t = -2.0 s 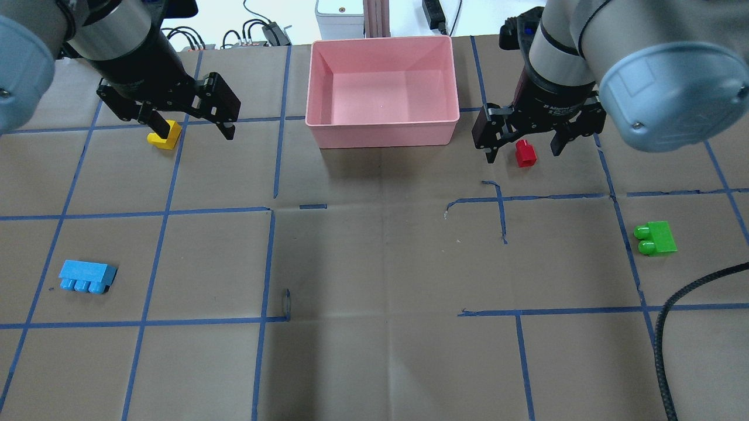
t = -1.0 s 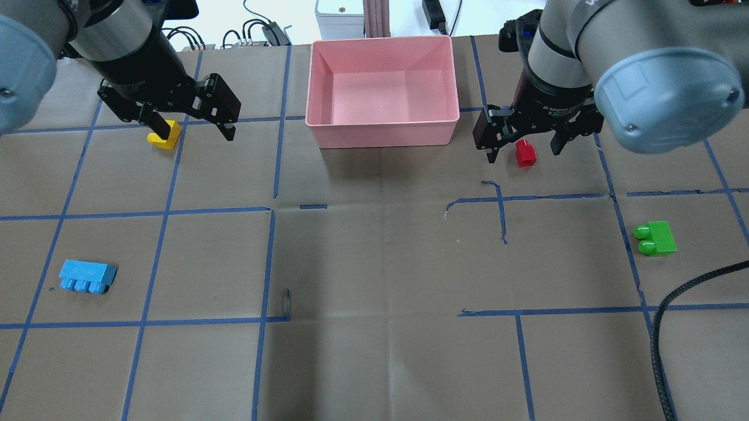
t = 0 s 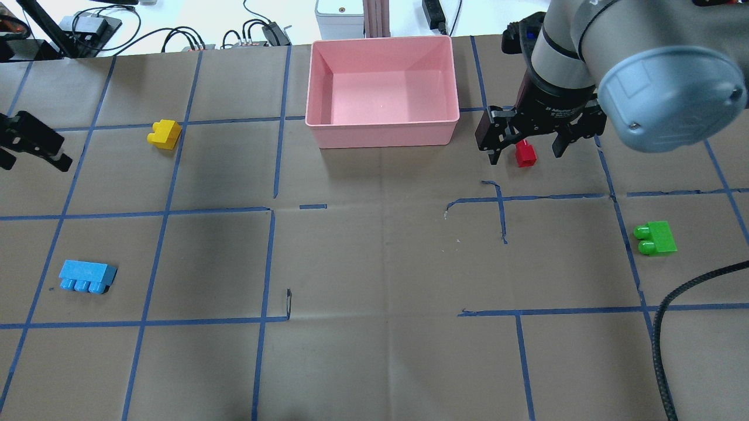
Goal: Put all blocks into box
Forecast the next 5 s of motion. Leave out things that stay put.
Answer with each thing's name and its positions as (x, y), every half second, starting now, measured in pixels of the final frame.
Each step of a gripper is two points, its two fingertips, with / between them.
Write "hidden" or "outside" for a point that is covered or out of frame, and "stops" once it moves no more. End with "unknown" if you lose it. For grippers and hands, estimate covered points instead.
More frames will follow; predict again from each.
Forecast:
green block: (655, 239) (655, 239) (655, 239) (655, 239) (655, 239) (655, 239) (656, 239) (664, 232) (669, 183) (600, 110) (464, 70)
robot's left gripper: (18, 165)/(70, 166) outside outside outside (7, 199)/outside (49, 220)/(24, 265) (78, 235)/(58, 278) (92, 244)/(78, 285) (103, 252)/(91, 292) (94, 261)/(84, 301) (90, 263)/(80, 302)
robot's right gripper: (496, 160)/(554, 154) (570, 148)/(627, 139) (668, 164)/(722, 157) (656, 208)/(705, 202) (643, 229)/(689, 224) (637, 240)/(681, 236) (635, 242)/(676, 239) (640, 242)/(669, 240) (660, 191)/(691, 186) (588, 109)/(619, 101) (430, 69)/(457, 62)

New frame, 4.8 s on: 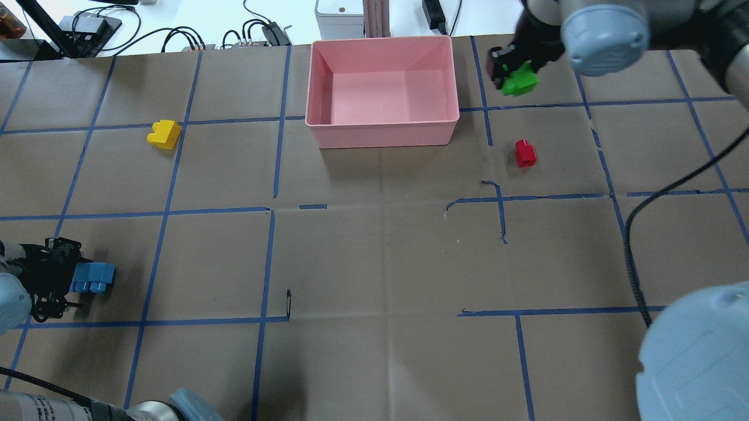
green block: (518, 78) (395, 59) (391, 82) (391, 99) stops
blue block: (88, 276) (88, 276) (86, 276) (81, 270) (64, 250) (55, 184) (91, 120) (175, 81) (261, 71) (320, 78) (340, 89)
red block: (525, 153) (525, 153) (525, 153) (525, 153) (525, 153) (525, 153) (525, 153) (525, 153) (524, 153) (525, 143) (520, 114)
robot's left gripper: (90, 264)/(80, 303) (92, 261)/(82, 300) (98, 261)/(88, 297) (94, 263)/(87, 290) (74, 241)/(68, 269) (50, 181)/(46, 210) (87, 111)/(92, 137) (176, 68)/(194, 85) (260, 60)/(284, 69) (318, 76)/(343, 80) (328, 72)/(358, 75)
robot's right gripper: (496, 84)/(524, 75) (378, 63)/(404, 57) (359, 65)/(390, 57) (389, 57)/(429, 48) (485, 53)/(529, 44) (500, 99)/(540, 91) (507, 133)/(546, 127) (507, 157)/(545, 152) (509, 159)/(536, 155) (514, 150)/(529, 148) (525, 116)/(540, 112)

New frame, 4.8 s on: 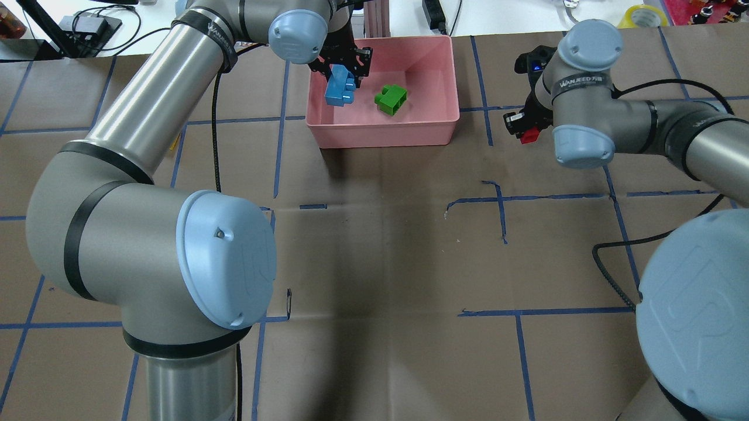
blue block: (341, 85) (340, 95) (339, 104) stops
red block: (528, 131) (510, 92) (491, 52) (411, 41) (377, 61) (360, 119) hidden hidden hidden hidden hidden
yellow block: (164, 134) (164, 134) (164, 134) (164, 134) (164, 134) (164, 134) (164, 134) (164, 133) (165, 133) (163, 129) (154, 113)
robot's left gripper: (330, 80)/(354, 82) (317, 52)/(357, 55) (247, 29)/(289, 32) (147, 52)/(187, 54) (122, 95)/(159, 96) (143, 115)/(177, 118) (155, 127)/(186, 130) (157, 130)/(184, 133) (162, 131)/(177, 133) (162, 125)/(166, 126) (154, 113)/(156, 113)
robot's right gripper: (519, 135)/(534, 132) (533, 84)/(549, 78) (481, 54)/(496, 51) (394, 40)/(407, 37) (370, 50)/(389, 44) (364, 52)/(399, 41) (400, 63)/(438, 54) (454, 95)/(503, 90) (483, 151)/(545, 148) (508, 193)/(573, 187) (518, 175)/(587, 168)

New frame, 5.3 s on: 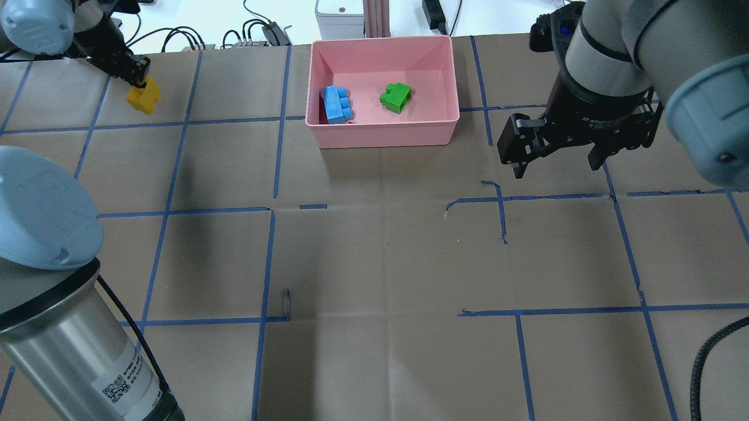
yellow block: (144, 95) (210, 87) (277, 79) (331, 77) (351, 89) (369, 101) stops
robot's left gripper: (143, 91)/(145, 91) (168, 59)/(171, 59) (267, 53)/(270, 53) (327, 73)/(329, 72) (334, 79)/(346, 77) (308, 58)/(347, 52) (218, 58)/(265, 55) (165, 100)/(217, 101) (161, 118)/(217, 119) (165, 121)/(223, 122) (162, 122)/(222, 124)

